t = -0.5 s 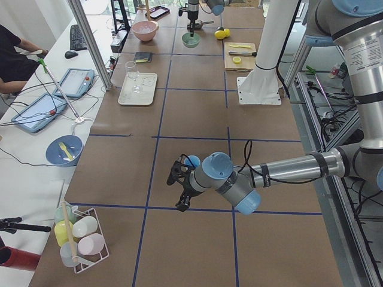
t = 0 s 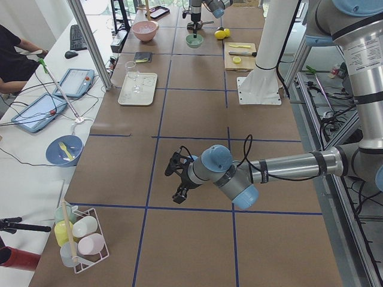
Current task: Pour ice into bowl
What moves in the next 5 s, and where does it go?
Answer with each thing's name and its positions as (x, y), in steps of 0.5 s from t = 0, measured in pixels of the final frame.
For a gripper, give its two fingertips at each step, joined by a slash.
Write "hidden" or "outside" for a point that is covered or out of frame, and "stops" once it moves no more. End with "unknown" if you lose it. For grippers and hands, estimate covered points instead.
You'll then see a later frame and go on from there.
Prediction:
robot's left gripper: (175, 197)/(183, 178) (175, 194)/(184, 175) (175, 193)/(183, 174) (174, 191)/(183, 172) (174, 191)/(182, 172) (173, 198)/(181, 179) (171, 214)/(178, 193) (172, 216)/(179, 193) (175, 211)/(180, 189) (177, 207)/(182, 184) (177, 214)/(181, 191)
robot's right gripper: (196, 39)/(196, 38) (198, 39)/(198, 39) (198, 40)/(198, 39) (199, 41)/(199, 40) (197, 38)/(198, 34) (194, 26)/(195, 23) (194, 18)/(194, 14) (195, 13)/(195, 9) (196, 14)/(196, 10) (196, 12)/(196, 9) (195, 9)/(195, 5)

